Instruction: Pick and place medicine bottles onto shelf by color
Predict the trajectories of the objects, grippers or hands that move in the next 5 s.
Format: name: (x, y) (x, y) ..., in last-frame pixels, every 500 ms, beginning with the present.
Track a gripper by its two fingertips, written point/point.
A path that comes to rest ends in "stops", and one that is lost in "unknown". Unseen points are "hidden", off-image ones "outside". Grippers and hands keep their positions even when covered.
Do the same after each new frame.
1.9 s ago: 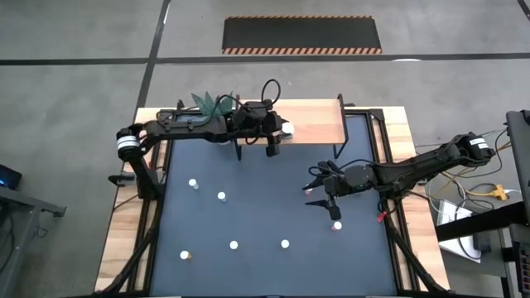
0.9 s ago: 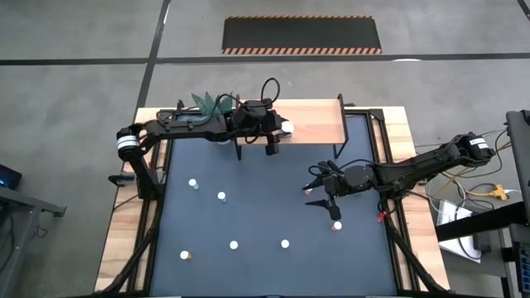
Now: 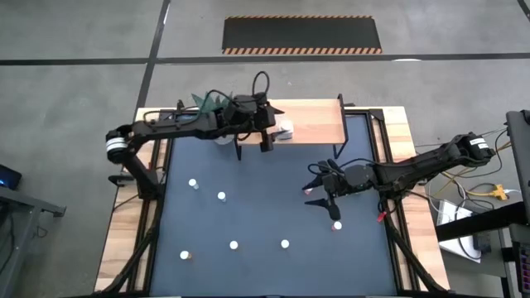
large white bottle with blue label: (286, 129) (286, 129) (286, 129) (286, 129) (288, 129) (298, 129) stops
robot's left gripper: (283, 113)/(286, 130) (270, 149)/(271, 165) (253, 161)/(254, 175) (247, 160)/(249, 174) stops
robot's right gripper: (304, 203)/(302, 190) (297, 179)/(297, 175) (286, 147)/(286, 147) (285, 123)/(285, 123) (289, 120)/(289, 120) (301, 123)/(301, 123) (300, 122)/(300, 122) (300, 146)/(300, 146) (305, 192)/(305, 192) (313, 194)/(313, 190) (308, 194)/(309, 184)

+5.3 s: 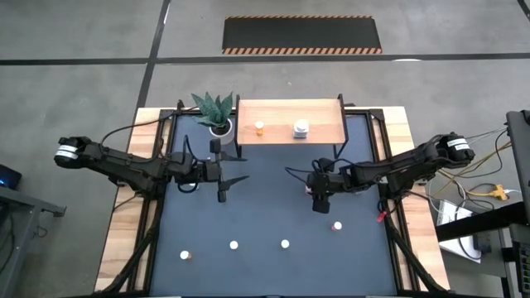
small pink bottle with white cap: (308, 190) (308, 190) (308, 190) (293, 178) (278, 142) (279, 105) hidden hidden hidden hidden (285, 112)
robot's right gripper: (307, 193)/(308, 182) (307, 193)/(308, 184) (307, 191)/(307, 186) (291, 182)/(291, 176) (275, 138)/(276, 132) (279, 111)/(281, 106) (279, 111)/(281, 107) (283, 111)/(285, 106) (282, 113)/(287, 105) (284, 109)/(289, 101) (285, 155)/(287, 144)

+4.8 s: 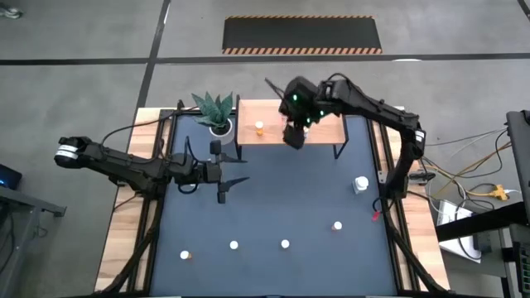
small tan bottle with white cap: (285, 244) (285, 244) (285, 244) (285, 244) (285, 244) (285, 244) (285, 243) (272, 205) (270, 146) (281, 132) (285, 128)
robot's left gripper: (248, 163)/(249, 177) (248, 163)/(249, 177) (247, 184)/(246, 198) (251, 211)/(247, 225) (254, 212)/(250, 227) (253, 212)/(250, 227) (254, 211)/(250, 225) (245, 180)/(247, 194) (240, 174)/(244, 188) stops
robot's right gripper: (284, 132)/(287, 123) (286, 185)/(285, 174) (290, 216)/(287, 204) (296, 239)/(289, 229) (288, 250)/(282, 240) (285, 250)/(281, 243) (284, 248)/(281, 242) (270, 207)/(270, 200) (267, 147)/(268, 141) (278, 134)/(277, 128) (282, 129)/(282, 124)

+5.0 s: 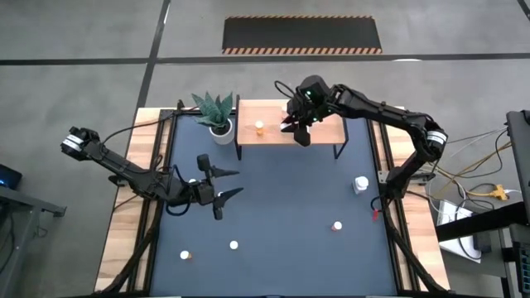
robot's left gripper: (239, 173)/(243, 187) (239, 173)/(243, 187) (239, 174)/(243, 188) (239, 174)/(243, 188) (239, 174)/(243, 188) (239, 174)/(243, 188) (239, 174)/(243, 188) (239, 174)/(242, 188) (239, 174)/(243, 188) (252, 175)/(255, 187) (278, 157)/(278, 158)
robot's right gripper: (282, 129)/(282, 124) (282, 130)/(282, 124) (280, 131)/(280, 126) (281, 132)/(281, 125) (281, 128)/(281, 120) (301, 145)/(300, 140) (305, 139)/(305, 138) (307, 136)/(307, 136) (308, 137)/(308, 137) (309, 170)/(309, 170) (314, 180)/(314, 180)

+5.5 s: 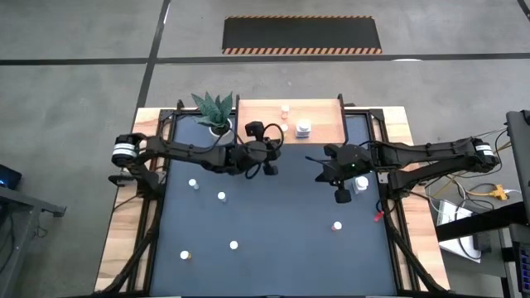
robot's left gripper: (280, 140)/(280, 140) (279, 134)/(279, 134) (278, 143)/(278, 143) (253, 142)/(253, 142) (243, 140)/(243, 140) stops
robot's right gripper: (315, 181)/(315, 181) (314, 181)/(314, 181) (308, 168)/(308, 168) (285, 130)/(285, 130) (277, 126)/(277, 126) (278, 129)/(278, 129) (280, 128)/(280, 128) (281, 128)/(281, 128) (282, 129)/(282, 129) (283, 130)/(283, 130) (283, 125)/(283, 125)

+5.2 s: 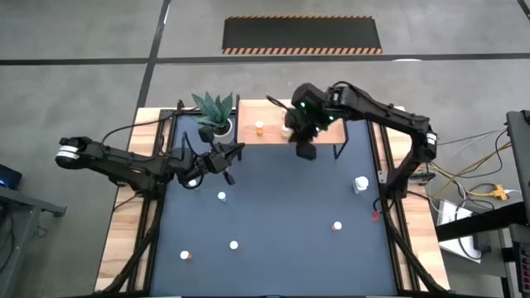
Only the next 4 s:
robot's left gripper: (245, 144)/(245, 144) (246, 153)/(246, 153) (247, 171)/(247, 171) stops
robot's right gripper: (289, 142)/(289, 142) (310, 203)/(310, 203) (346, 222)/(348, 219) (335, 229)/(344, 220) (334, 230)/(342, 222) (336, 228)/(340, 225) (328, 230)/(331, 226) (321, 184)/(323, 178) (331, 130)/(333, 125)

